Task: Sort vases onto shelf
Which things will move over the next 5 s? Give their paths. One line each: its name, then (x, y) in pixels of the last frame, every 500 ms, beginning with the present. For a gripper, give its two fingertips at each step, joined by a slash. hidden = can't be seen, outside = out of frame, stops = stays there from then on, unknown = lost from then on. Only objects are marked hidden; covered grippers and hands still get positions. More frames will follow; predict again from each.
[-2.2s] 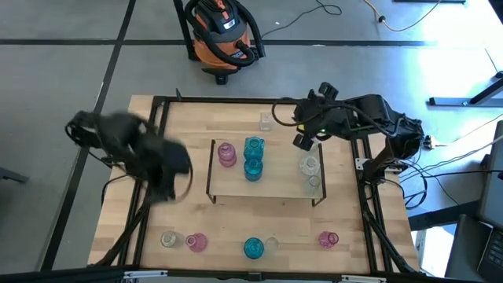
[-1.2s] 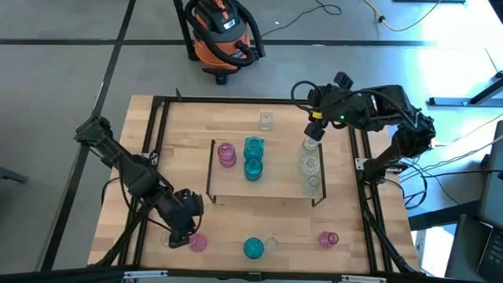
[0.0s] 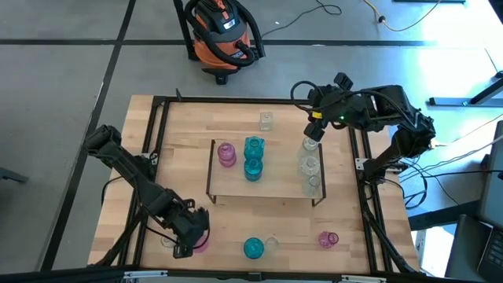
pink ribbed bulb vase: (198, 242) (197, 238) (204, 216) (216, 192) (224, 173) (226, 167) stops
robot's left gripper: (193, 233)/(193, 241) (186, 236)/(186, 237) (197, 214)/(197, 215) (209, 177)/(209, 178) (216, 165)/(217, 165) (218, 160)/(218, 160) stops
robot's right gripper: (304, 107)/(311, 96) (304, 107)/(311, 96) (303, 109)/(310, 97) (303, 109)/(310, 97) (303, 109)/(310, 98) (303, 109)/(310, 98) (303, 108)/(310, 98) (302, 110)/(309, 99) (301, 116)/(307, 105) (300, 118)/(306, 108) (299, 120)/(306, 110)

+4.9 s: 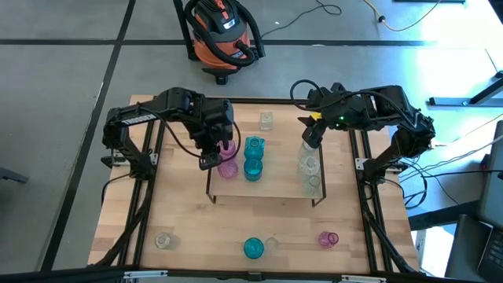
robot's left gripper: (218, 160)/(219, 162) (219, 155)/(220, 161) (208, 153)/(210, 158) (208, 177)/(208, 179) (219, 179)/(219, 179) (223, 171)/(223, 171) (220, 173)/(220, 173) (197, 164)/(197, 164) (181, 163)/(181, 163) (181, 158)/(181, 158) (182, 157)/(182, 157)
robot's right gripper: (300, 118)/(306, 108) (299, 120)/(306, 110) (297, 122)/(303, 112) (294, 126)/(299, 116) (294, 130)/(298, 118) (294, 130)/(298, 118) (294, 130)/(298, 118) (332, 126)/(337, 117) (343, 196)/(346, 189) (346, 219)/(352, 214) (338, 232)/(344, 228)

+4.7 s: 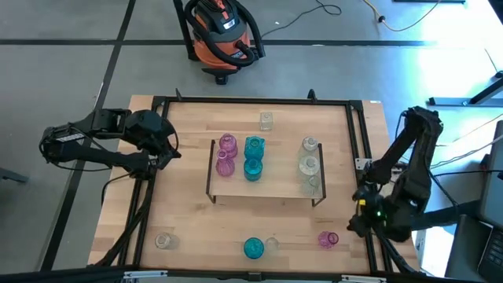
pink flared-neck vase: (328, 239) (328, 239) (328, 240) (322, 237) (311, 200) (284, 175) (270, 150) (260, 123) (255, 118) (252, 118) (251, 118)
robot's left gripper: (181, 157)/(181, 157) (182, 157)/(182, 157) (182, 157)/(182, 157) (189, 152)/(189, 152) (199, 153)/(199, 153) (201, 142)/(201, 142) (236, 125)/(236, 128) (264, 109)/(262, 129) (269, 109)/(268, 129) (259, 109)/(260, 126) (263, 112)/(263, 123)
robot's right gripper: (347, 229)/(353, 225) (333, 235)/(339, 231) (332, 240)/(337, 236) (325, 234)/(326, 234) (324, 200)/(324, 200) (293, 169)/(293, 169) (275, 132)/(275, 132) (272, 118)/(272, 118) (261, 118)/(261, 118) (255, 117)/(255, 117) (254, 117)/(254, 117)

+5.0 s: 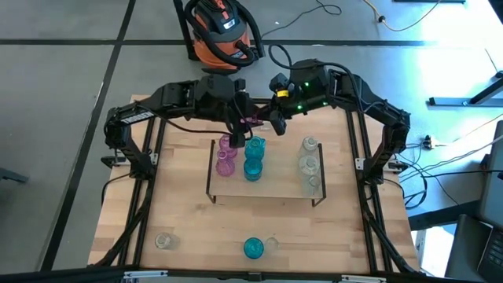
pink flared-neck vase: (251, 118) (251, 117) (248, 113) (239, 110) (230, 106) (214, 99) (200, 125) (213, 172) (226, 193) (229, 189) (229, 186)
robot's left gripper: (263, 112)/(263, 123) (262, 111)/(263, 121) (260, 106)/(261, 116) (256, 104)/(257, 113) (241, 100)/(243, 108) (233, 91)/(236, 98) (213, 109)/(216, 115) (220, 154)/(223, 159) (236, 182)/(239, 188) (240, 176)/(244, 182) (237, 175)/(241, 181)
robot's right gripper: (254, 117)/(254, 117) (254, 116)/(254, 115) (253, 113)/(255, 111) (252, 113)/(254, 109) (263, 104)/(265, 101) (285, 92)/(289, 88) (298, 88)/(302, 84) (303, 95)/(306, 89) stops

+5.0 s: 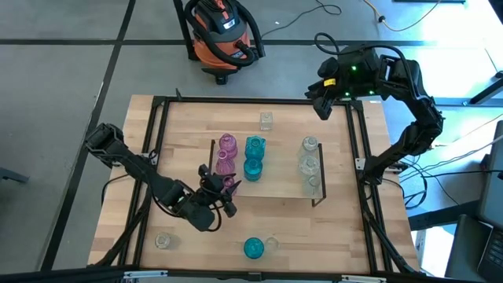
robot's left gripper: (237, 175)/(241, 181) (237, 176)/(242, 182) (238, 174)/(242, 180) (238, 173)/(242, 180) (237, 172)/(243, 182) (235, 166)/(242, 177) (238, 174)/(243, 185) (239, 196)/(241, 201) (237, 192)/(237, 192) (235, 188)/(235, 188) (232, 191)/(232, 191)

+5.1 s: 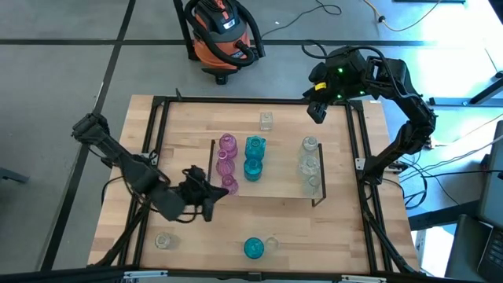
small clear square vase: (266, 121) (266, 121) (266, 121) (266, 121) (266, 121) (267, 121) (267, 121) (280, 116) (282, 127) (282, 139) (280, 145)
robot's left gripper: (229, 192)/(229, 192) (201, 148)/(201, 148) (178, 101)/(178, 101) (176, 89)/(176, 89) (181, 92)/(181, 92) (181, 92)/(181, 92) (183, 95)/(183, 95) (184, 96)/(184, 96) (183, 90)/(183, 90) (189, 91)/(189, 91) (192, 94)/(192, 94)
robot's right gripper: (301, 101)/(303, 96) (278, 97)/(280, 93) (264, 89)/(268, 85) (263, 99)/(270, 94) (265, 113)/(272, 108) (264, 120)/(270, 115) (267, 121)/(268, 119) (279, 113)/(281, 111) (285, 120)/(286, 117) (283, 134)/(285, 132) (282, 141)/(285, 139)

